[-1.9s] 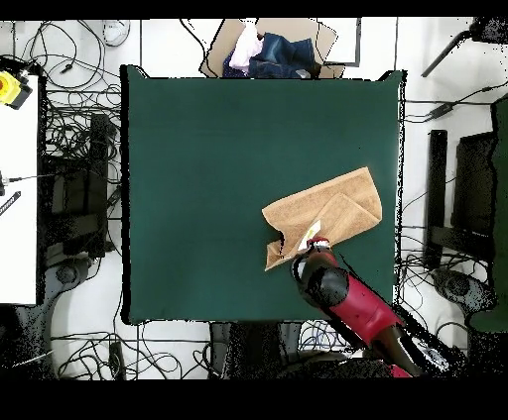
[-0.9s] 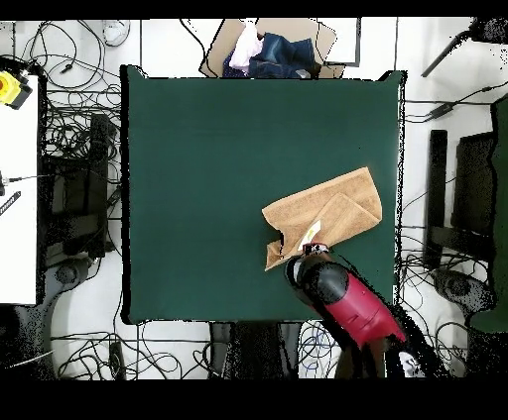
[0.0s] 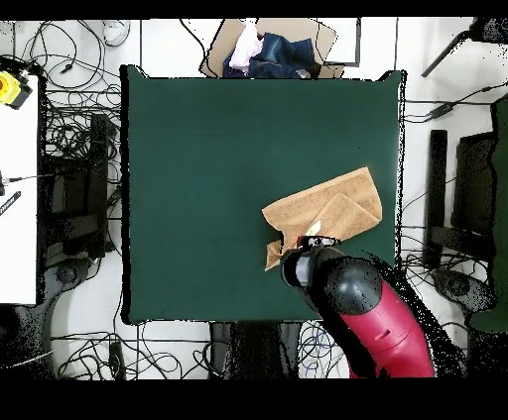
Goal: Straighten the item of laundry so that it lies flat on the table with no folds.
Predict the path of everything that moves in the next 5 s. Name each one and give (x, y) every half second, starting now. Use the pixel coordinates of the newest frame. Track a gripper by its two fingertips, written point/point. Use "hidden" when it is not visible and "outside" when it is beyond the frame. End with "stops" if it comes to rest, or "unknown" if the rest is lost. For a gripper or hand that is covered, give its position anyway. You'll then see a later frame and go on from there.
gripper: (309, 248)/(309, 265) (319, 227)/(316, 242) (299, 231)/(297, 245) (264, 244)/(261, 258) (216, 266)/(216, 283) (238, 231)/(238, 248) (263, 200)/(262, 215) (274, 193)/(273, 207) (281, 183)/(281, 197) (296, 169)/(297, 184) (295, 160)/(294, 175)

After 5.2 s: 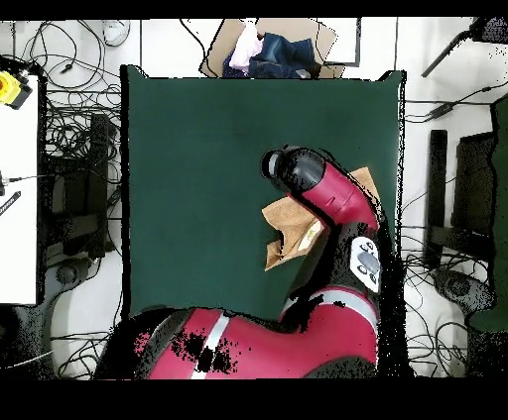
gripper: (292, 160)/(290, 174) (271, 168)/(269, 182) (254, 173)/(251, 186) (251, 171)/(248, 185) (251, 191)/(248, 205) (247, 216)/(245, 230) (250, 231)/(250, 244) (252, 231)/(252, 244) (276, 230)/(275, 244) (296, 232)/(293, 246) (299, 237)/(296, 251)

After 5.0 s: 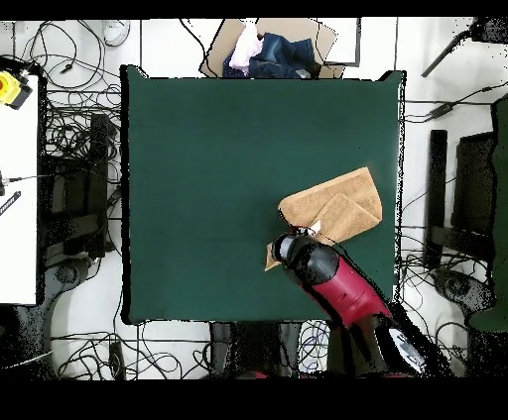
tan towel: (327, 216) (326, 216) (325, 216) (325, 215) (328, 215) (328, 214) (329, 213) (332, 211) (338, 208) (340, 207) (343, 207)
gripper: (299, 237)/(296, 251) (294, 238)/(291, 252) (287, 240)/(284, 253) (288, 239)/(286, 253) (293, 235)/(292, 248) (293, 234)/(293, 248) (295, 234)/(295, 247) (298, 234)/(298, 247) (305, 235)/(305, 243) (308, 237)/(308, 238) (311, 237)/(311, 238)

